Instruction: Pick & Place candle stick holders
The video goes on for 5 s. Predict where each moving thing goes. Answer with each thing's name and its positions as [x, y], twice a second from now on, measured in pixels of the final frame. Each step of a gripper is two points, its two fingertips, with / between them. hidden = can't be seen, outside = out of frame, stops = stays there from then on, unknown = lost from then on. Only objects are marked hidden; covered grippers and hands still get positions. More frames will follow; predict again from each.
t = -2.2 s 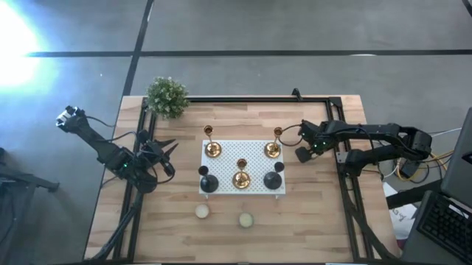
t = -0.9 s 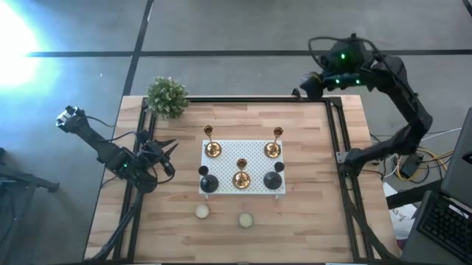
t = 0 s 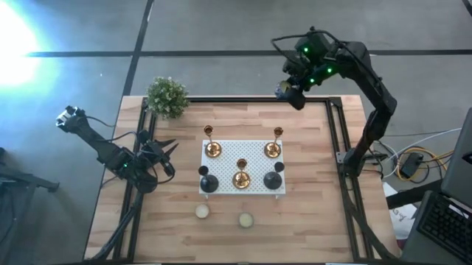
yellow candle in patterned tin: [284, 90] [270, 107] [260, 124] [253, 136] [251, 142] [252, 144] [253, 145] [252, 146] [251, 148] stops
robot's right gripper: [278, 99]/[281, 88] [266, 116]/[267, 102] [255, 138]/[253, 123] [252, 145]/[250, 131] [252, 153]/[250, 139] [252, 152]/[249, 138] [253, 151]/[249, 136] [252, 154]/[248, 140] [251, 156]/[247, 142] [250, 158]/[247, 144] [251, 159]/[247, 146]

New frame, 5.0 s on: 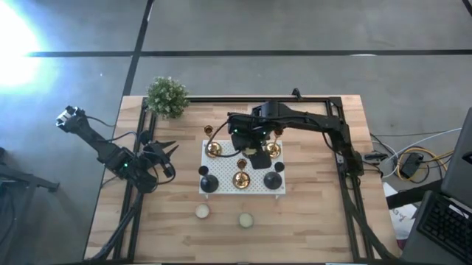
yellow candle in patterned tin: [249, 151] [249, 153] [248, 155] [246, 156] [246, 156] [246, 157] stops
robot's right gripper: [251, 159]/[247, 146] [251, 162]/[247, 149] [250, 163]/[246, 150] [250, 165]/[245, 152] [248, 165]/[243, 152] [246, 165]/[241, 152] [245, 164]/[240, 152] [245, 166]/[240, 153] stops

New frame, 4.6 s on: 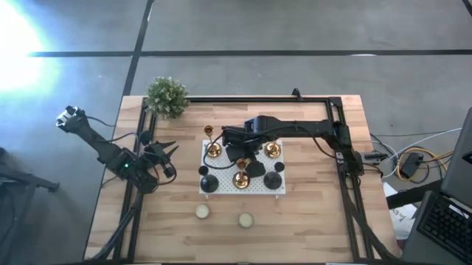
robot's right gripper: [245, 169]/[239, 153] [248, 168]/[243, 154] [246, 169]/[241, 153] [244, 168]/[239, 154] [246, 167]/[241, 151] [249, 161]/[244, 145] [252, 154]/[247, 136] [251, 142]/[248, 124] [250, 123]/[251, 104] [263, 162]/[269, 140] [274, 237]/[272, 216]

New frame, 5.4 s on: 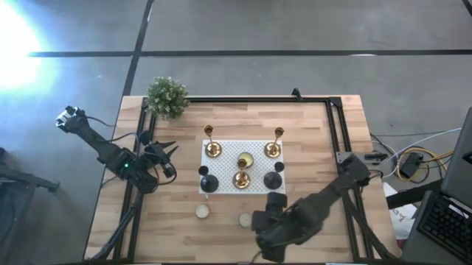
robot's right gripper: [263, 236]/[265, 220] [259, 236]/[261, 221] [250, 235]/[254, 222] [246, 232]/[250, 220] [243, 222]/[247, 210] [241, 221]/[248, 207] [240, 224]/[250, 208] [240, 224]/[251, 210] [244, 235]/[251, 217] [243, 233]/[256, 220] [238, 231]/[251, 218]

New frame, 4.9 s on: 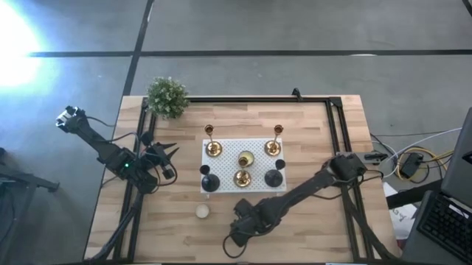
pale green candle in tin: hidden hidden hidden hidden hidden hidden hidden hidden [257, 191] [258, 183] [261, 168]
robot's right gripper: [239, 231]/[251, 219] [239, 229]/[251, 216] [235, 228]/[248, 215] [233, 229]/[245, 216] [233, 230]/[244, 216] [236, 228]/[243, 217] [240, 229]/[248, 217] [249, 235]/[257, 220] [252, 213]/[257, 196] [256, 177]/[261, 160] [262, 152]/[268, 136]

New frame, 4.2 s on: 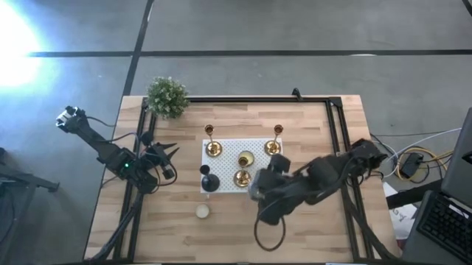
pale green candle in tin: [257, 191] [260, 177] [263, 162] [265, 148] [265, 147] hidden hidden hidden hidden hidden hidden
robot's right gripper: [253, 197]/[257, 180] [260, 164]/[265, 147] [262, 149]/[267, 133] [264, 155]/[265, 139] [263, 155]/[263, 139] [259, 157]/[259, 141] [257, 159]/[257, 143] [257, 160]/[256, 145] [257, 162]/[256, 147] [256, 164]/[256, 149] [257, 166]/[256, 151]

